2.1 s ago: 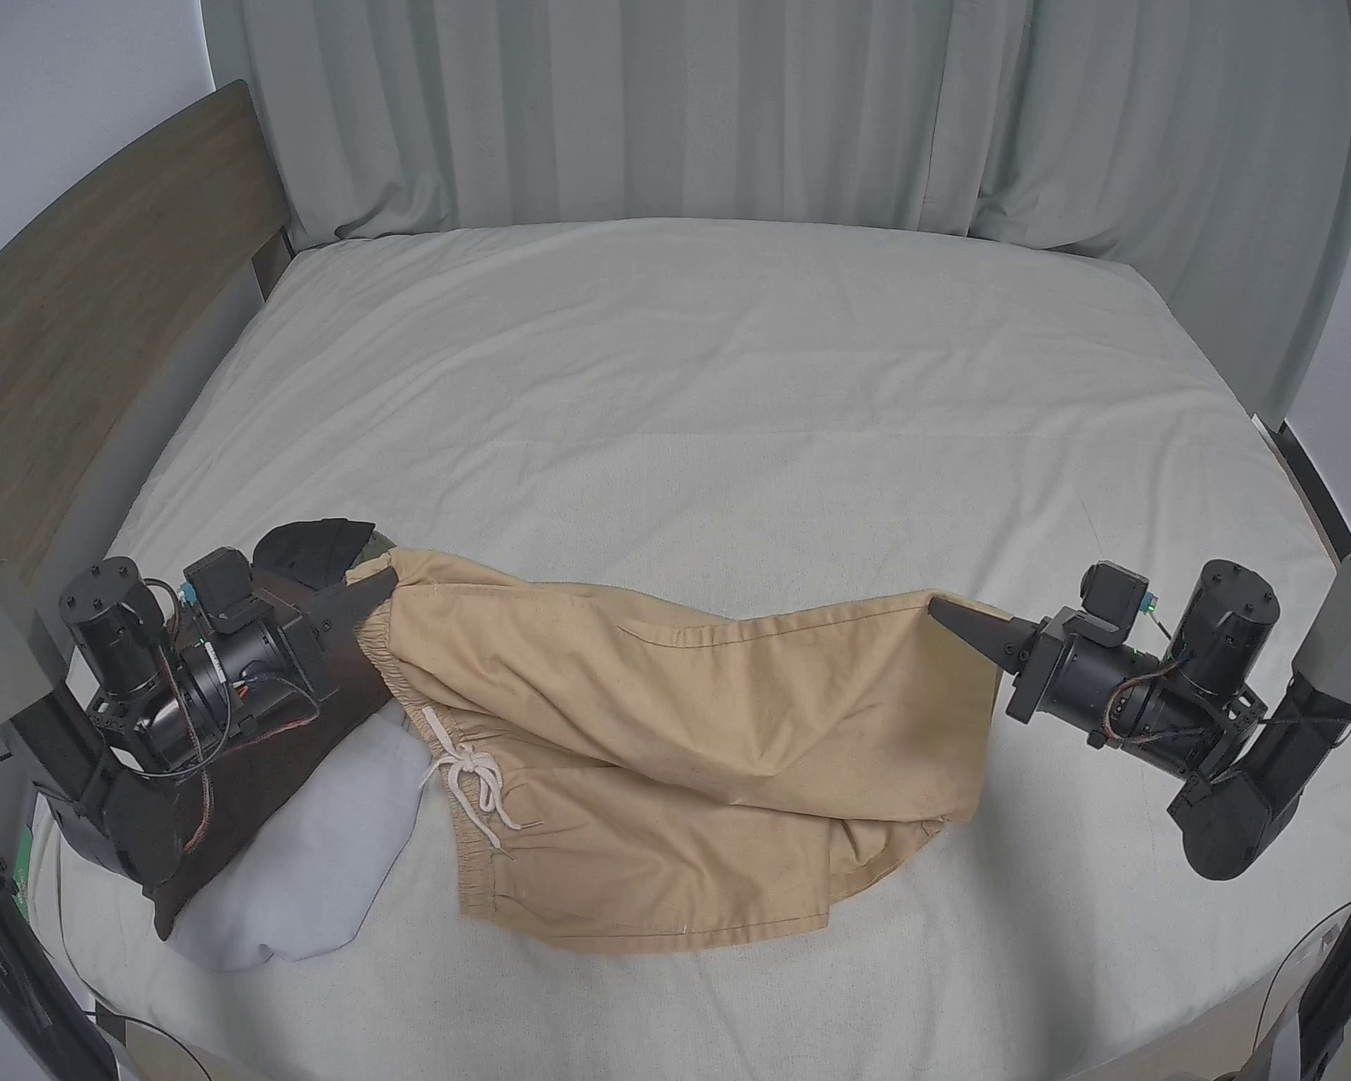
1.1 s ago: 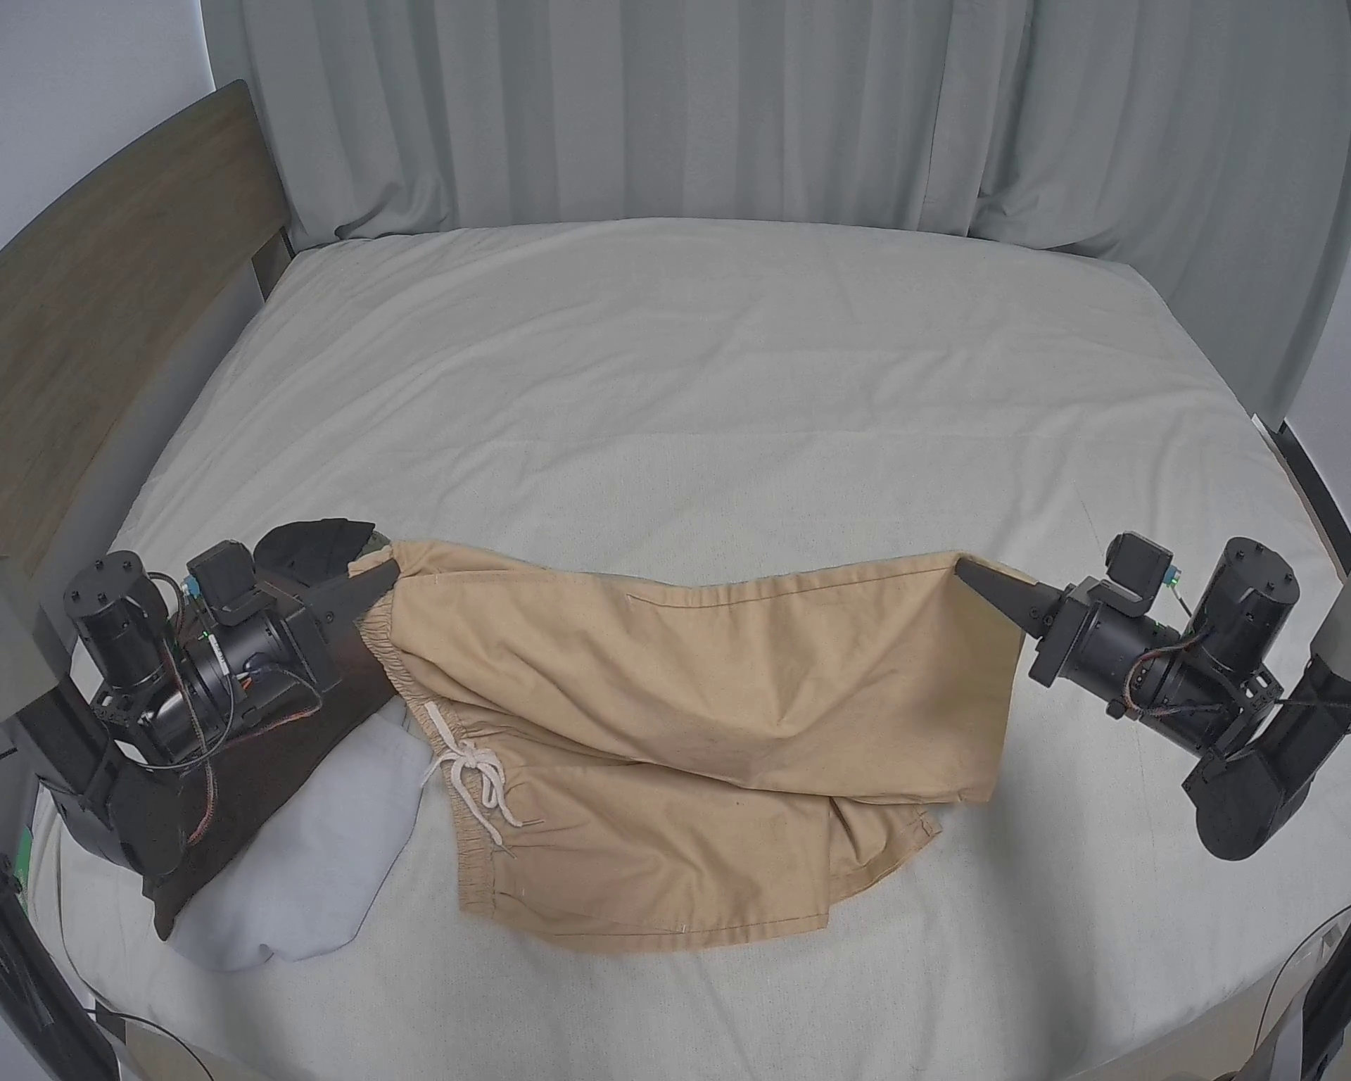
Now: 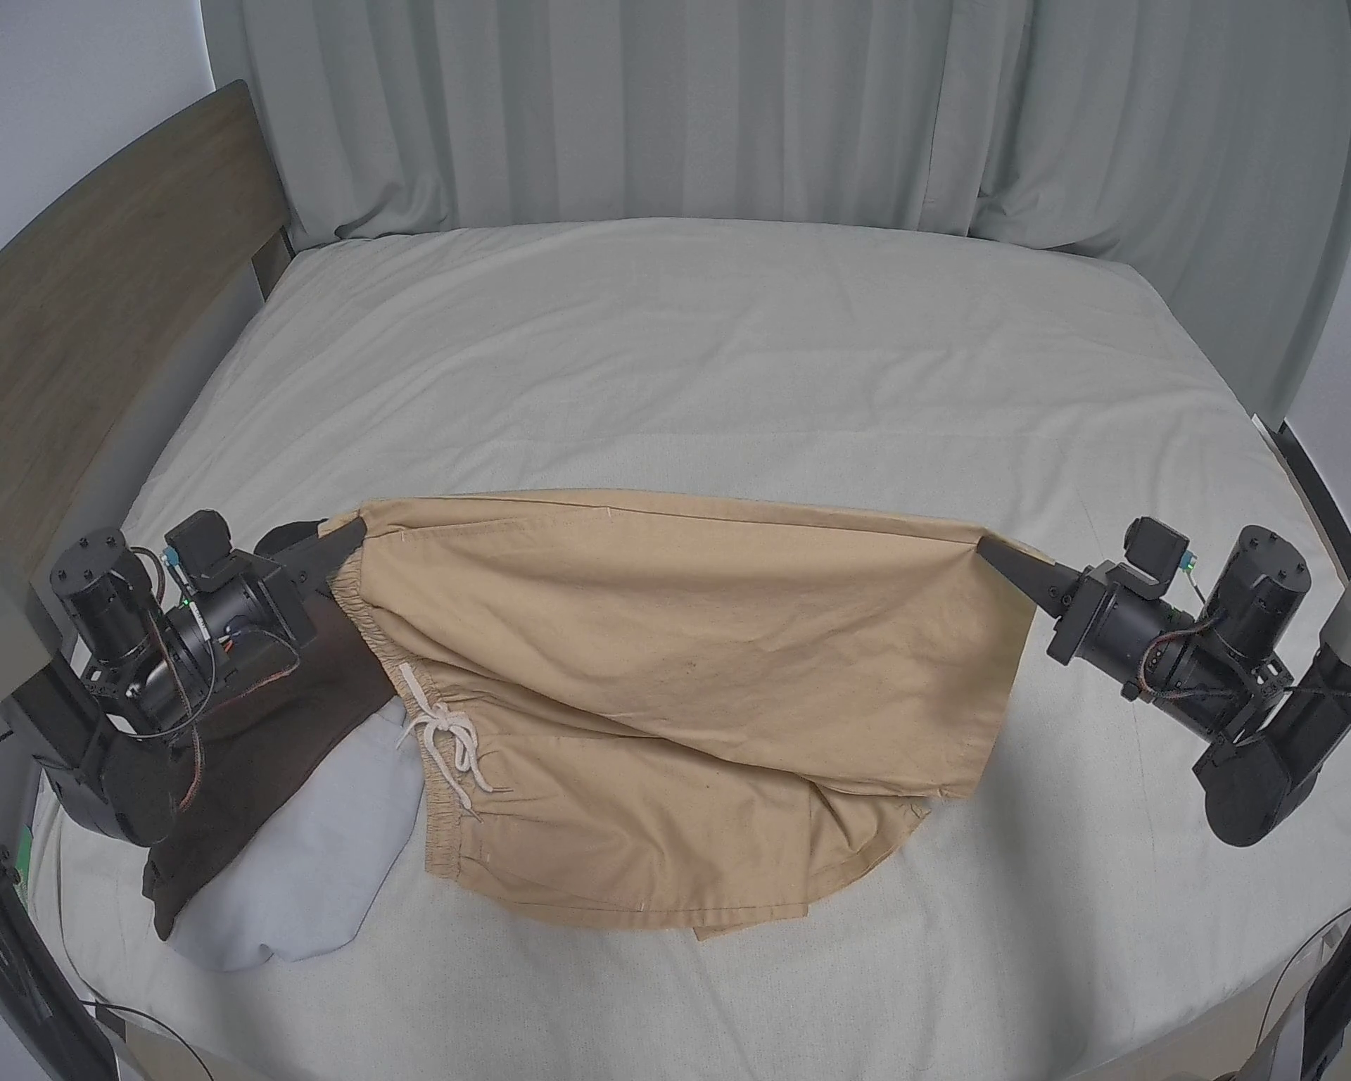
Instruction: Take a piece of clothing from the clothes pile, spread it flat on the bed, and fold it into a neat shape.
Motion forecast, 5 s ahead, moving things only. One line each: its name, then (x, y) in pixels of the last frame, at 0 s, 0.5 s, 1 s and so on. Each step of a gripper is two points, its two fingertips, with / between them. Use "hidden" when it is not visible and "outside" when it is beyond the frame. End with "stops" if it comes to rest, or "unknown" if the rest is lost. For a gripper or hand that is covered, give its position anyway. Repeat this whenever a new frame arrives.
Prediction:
khaki drawstring shorts: (667, 690) (671, 690) (675, 692) (680, 690) (684, 687) (688, 684) (688, 667) stops
robot's left gripper: (355, 528)/(359, 528) (355, 532)/(358, 532) (357, 535)/(360, 535) (357, 534)/(361, 534) (373, 539)/(376, 539) (403, 531)/(407, 531) (420, 496)/(423, 496) (448, 482)/(451, 481) (451, 477)/(455, 475) (456, 487)/(459, 485) (459, 496)/(462, 494)
robot's right gripper: (987, 540)/(989, 539) (1002, 536)/(1004, 536) (1014, 534)/(1016, 533) (1023, 532)/(1025, 532) (1014, 525)/(1017, 525) (987, 506)/(989, 506) (966, 472)/(968, 472) (947, 456)/(949, 456) (938, 449)/(940, 449) (924, 453)/(926, 454) (920, 450)/(922, 450)

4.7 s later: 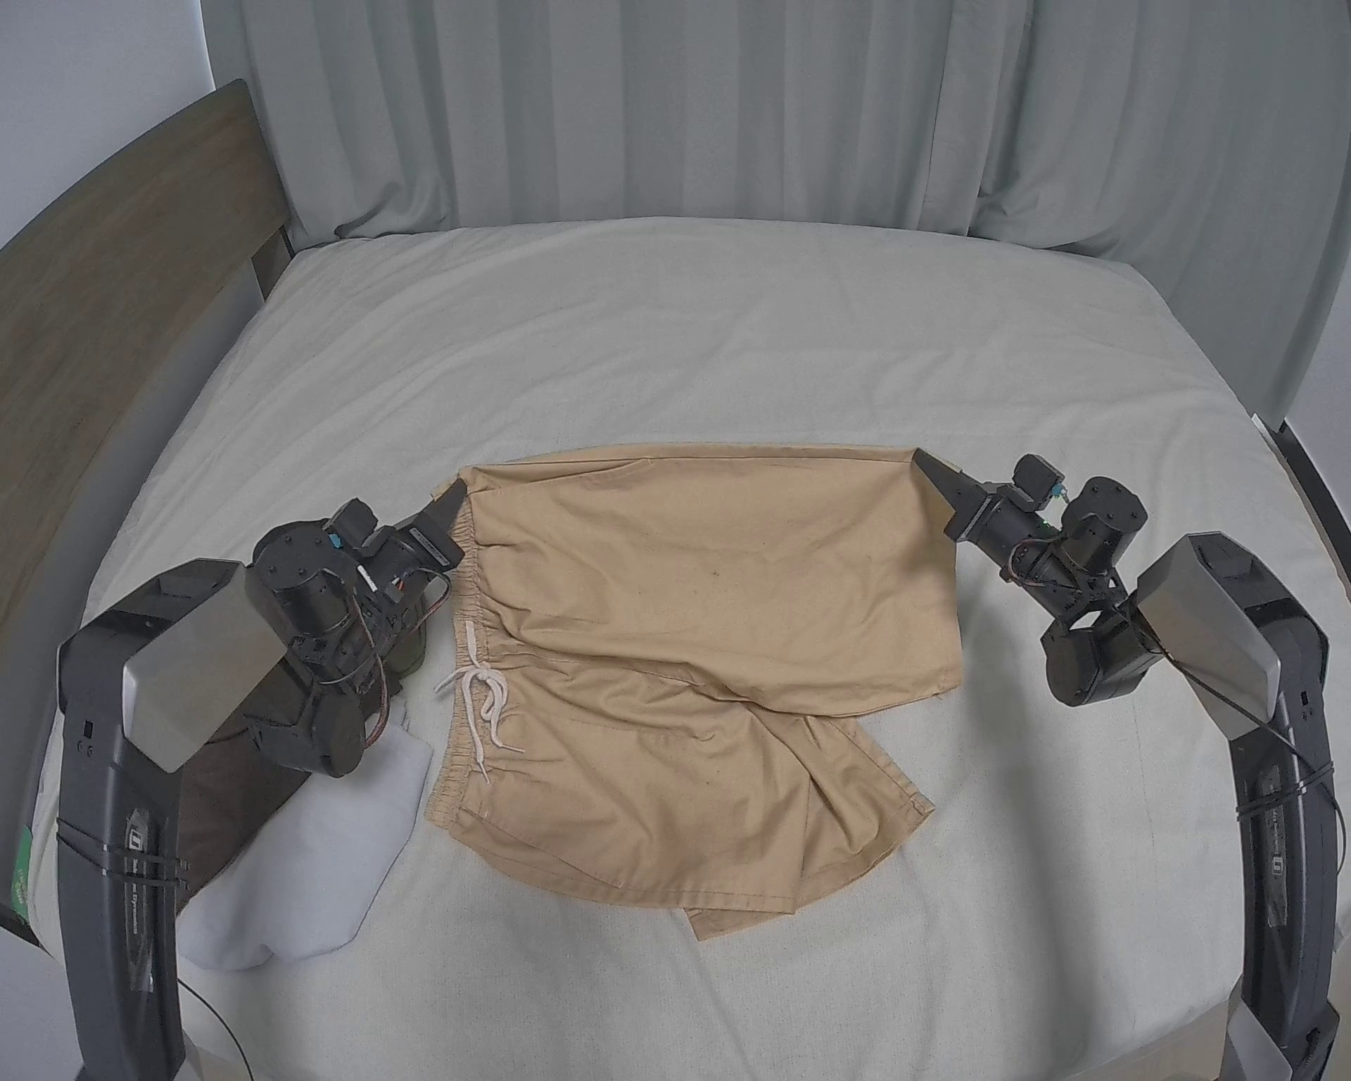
khaki drawstring shorts: (688, 665) (688, 665) (684, 671) (675, 691) stops
robot's left gripper: (458, 491)/(461, 489) (459, 497)/(462, 495) (458, 501)/(471, 495) (458, 537)/(512, 508) (429, 604)/(486, 574) (393, 638)/(449, 646) (384, 657)/(447, 703) (394, 673)/(449, 760) (396, 680)/(447, 782) stops
robot's right gripper: (922, 453)/(924, 453) (919, 446)/(921, 446) (900, 440)/(934, 442) (896, 485)/(940, 488) (897, 569)/(943, 570) (939, 633)/(987, 622) (935, 661)/(983, 645) (927, 701)/(975, 684) (918, 735)/(967, 720) (905, 792)/(956, 781) (901, 814)/(953, 810)

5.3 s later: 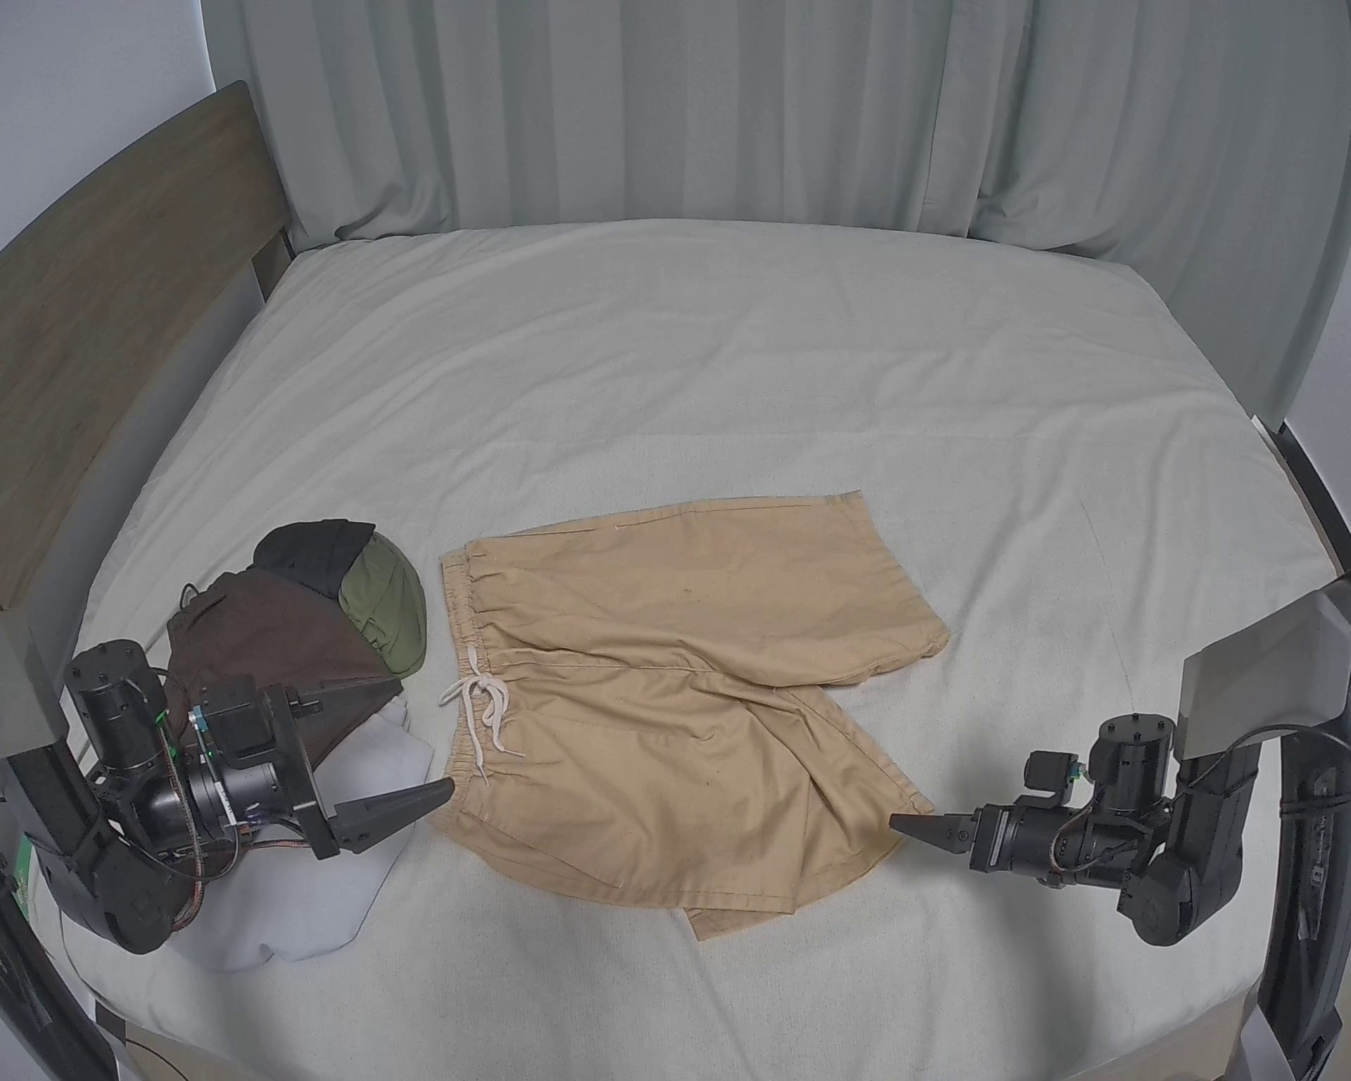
robot's right gripper: (894, 815)/(946, 814) (888, 800)/(935, 817) (878, 798)/(926, 816) (896, 806)/(898, 807) (918, 775)/(920, 776) (934, 736)/(937, 736) (929, 688)/(932, 689) (926, 688)/(935, 689) (887, 759)/(946, 751) (896, 861)/(952, 840) (885, 892)/(942, 869)

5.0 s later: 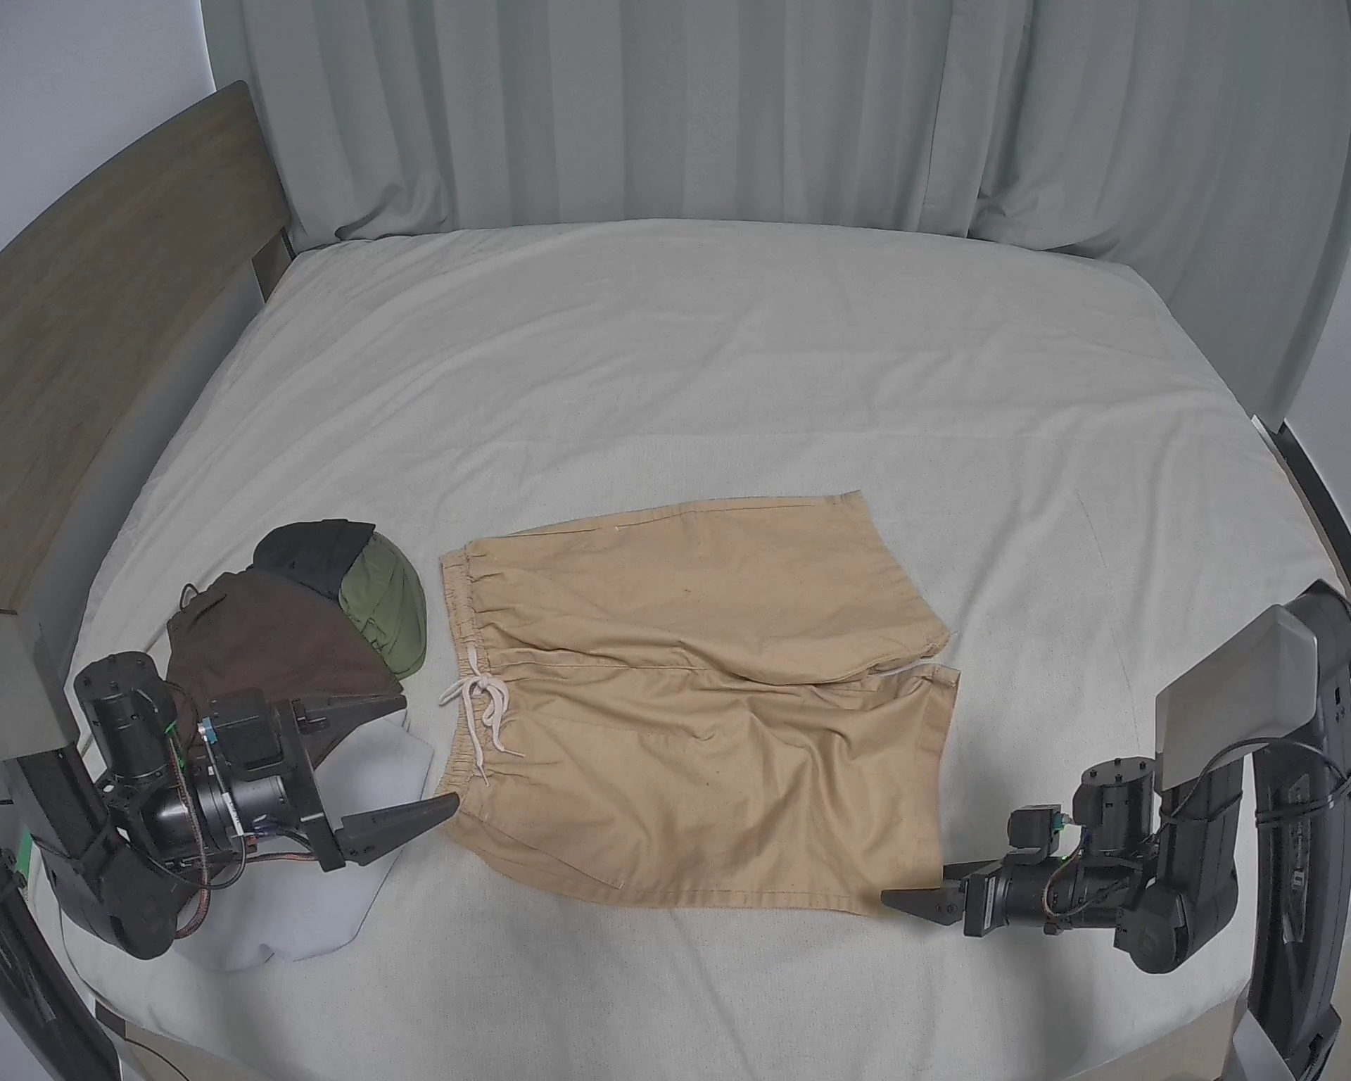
robot's left gripper: (405, 705)/(454, 800) (406, 705)/(455, 800) (405, 705)/(454, 800) (398, 737)/(455, 799) (403, 763)/(461, 803) (405, 790)/(465, 805) (405, 804)/(465, 802) (427, 816)/(481, 800) (435, 814)/(490, 794) (452, 809)/(474, 801) (461, 823)/(466, 822)
robot's right gripper: (885, 892)/(942, 869) (893, 897)/(925, 883) (909, 889)/(912, 888) (916, 891)/(919, 889) (917, 889)/(920, 888) (916, 889)/(919, 888) (916, 890)/(919, 889) (916, 890)/(919, 889) (916, 891)/(919, 890) (916, 893)/(919, 892) (921, 907)/(924, 906)

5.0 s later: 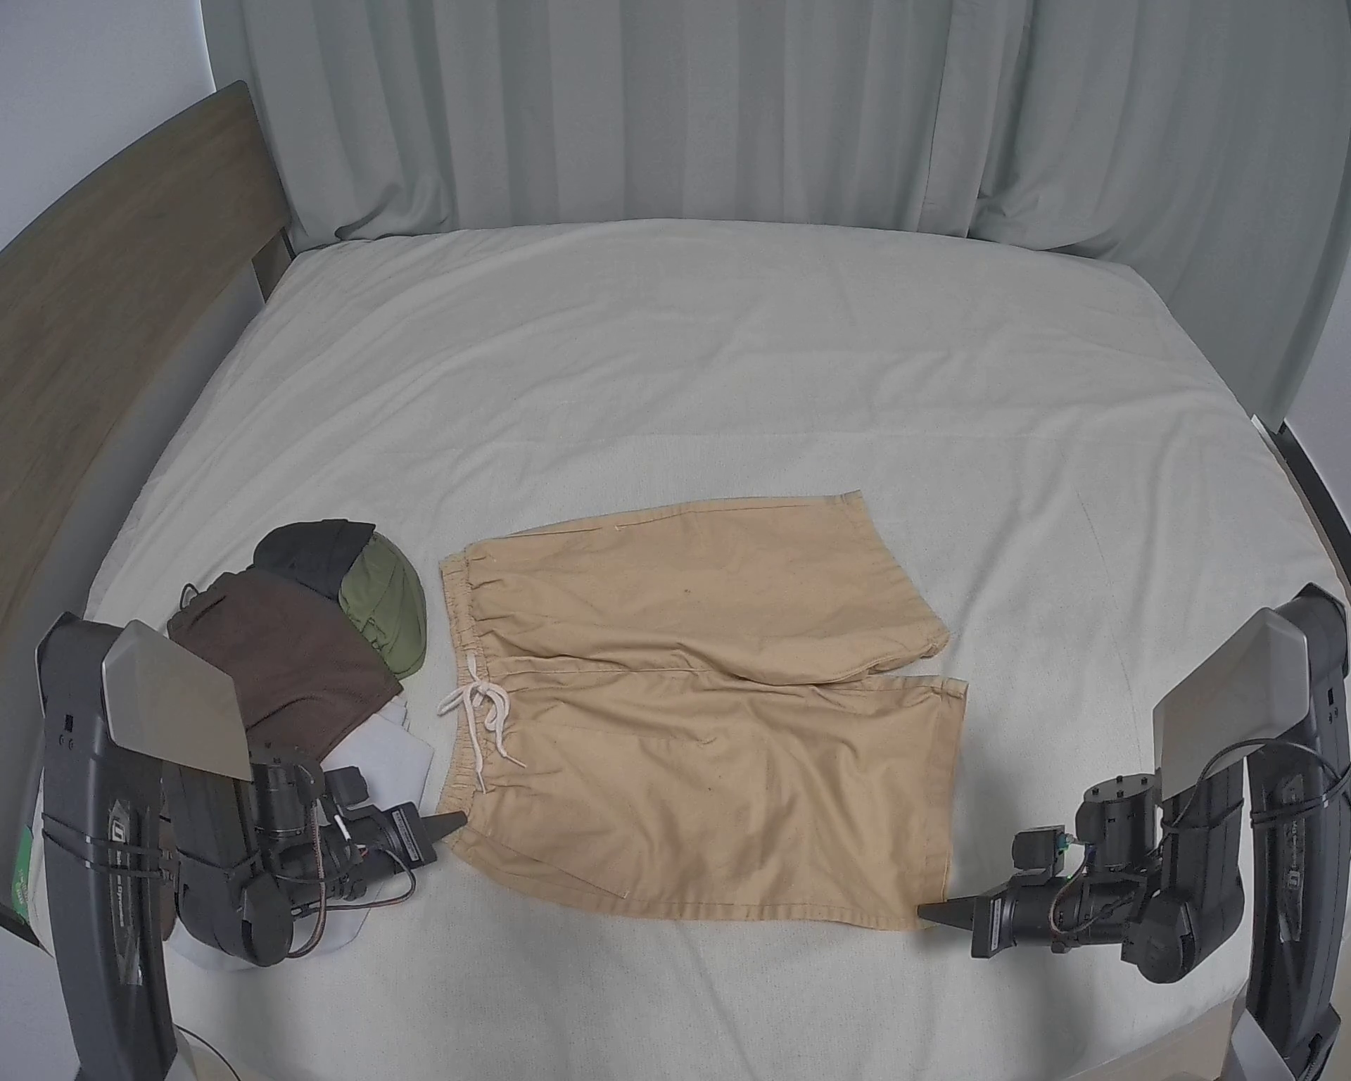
khaki drawstring shorts: (703, 712) (703, 733) (705, 745) (703, 760) stops
robot's left gripper: (461, 823)/(466, 822) (452, 859)/(457, 859) (450, 886)/(455, 886) (444, 914)/(449, 914) (426, 905)/(471, 910) (421, 897)/(483, 904) (451, 904)/(455, 905) (458, 900)/(462, 900) (429, 906)/(484, 914) (429, 905)/(484, 913) (454, 911)/(459, 912)
robot's right gripper: (921, 907)/(924, 906) (942, 927)/(945, 926) (955, 938)/(958, 937) (957, 945)/(960, 943) (932, 958)/(979, 931) stops

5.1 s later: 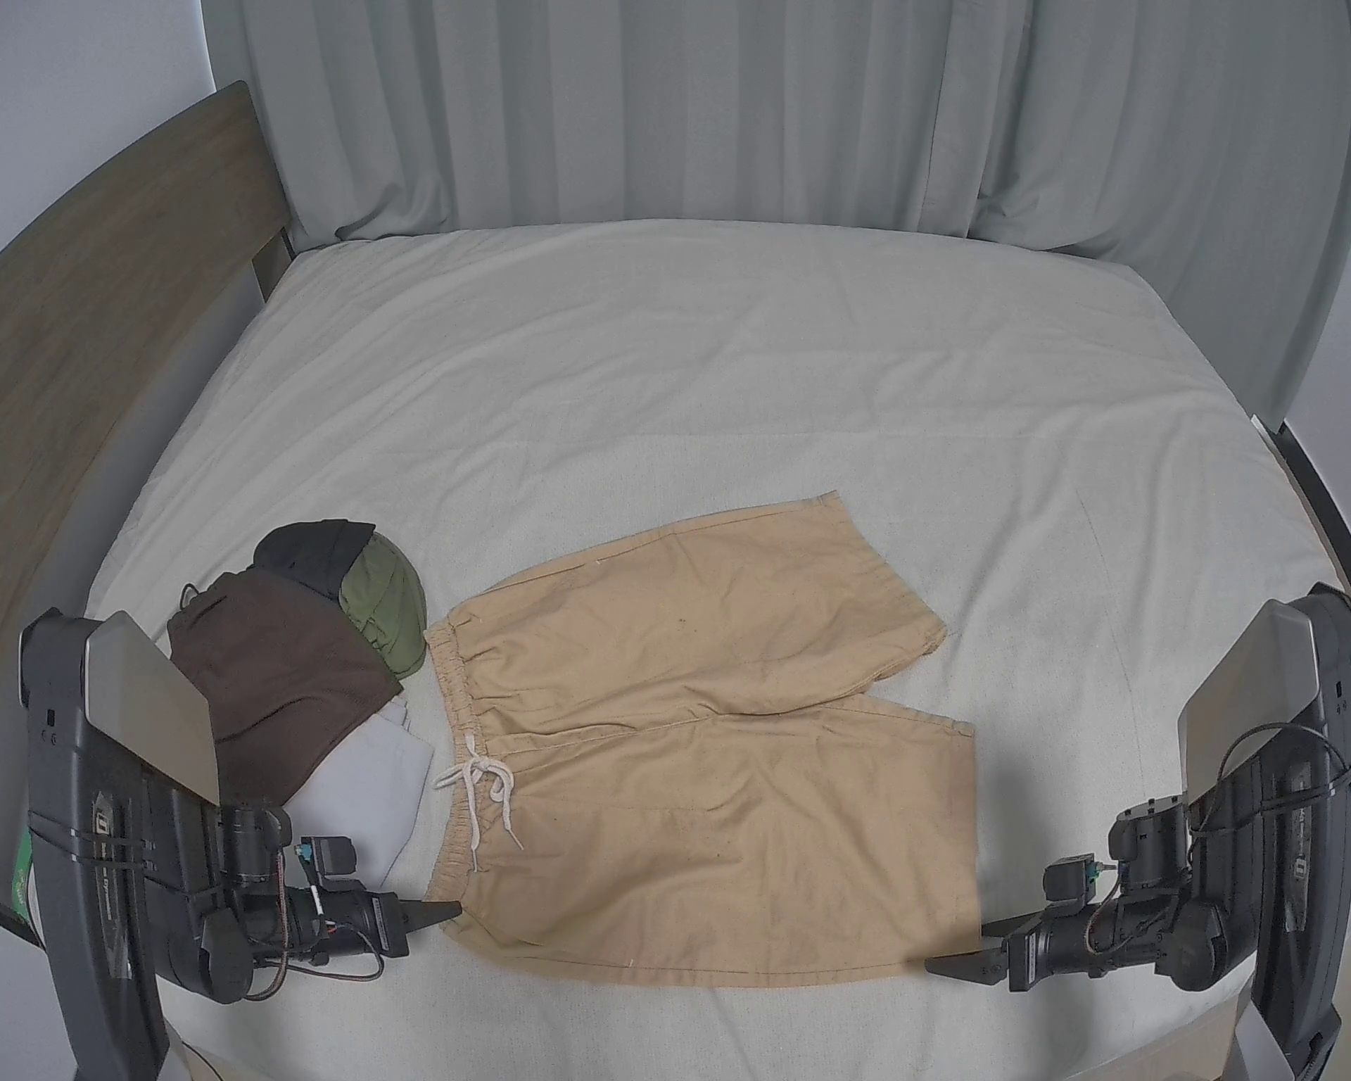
robot's left gripper: (455, 911)/(459, 911) (456, 913)/(461, 914) (456, 917)/(460, 918) (456, 916)/(461, 918) (451, 940)/(455, 941) (445, 958)/(450, 960) (443, 958)/(448, 960) (445, 915)/(450, 916) (446, 893)/(451, 894) (446, 888)/(450, 889) (448, 868)/(452, 868)
robot's right gripper: (928, 960)/(983, 928) (925, 964)/(979, 931) (937, 953)/(966, 935) (951, 946)/(954, 945) (954, 949)/(957, 947) (958, 968)/(961, 966) (961, 959)/(964, 957) (956, 926)/(958, 924) (959, 910)/(962, 908) (959, 891)/(962, 889) (961, 854)/(964, 852)

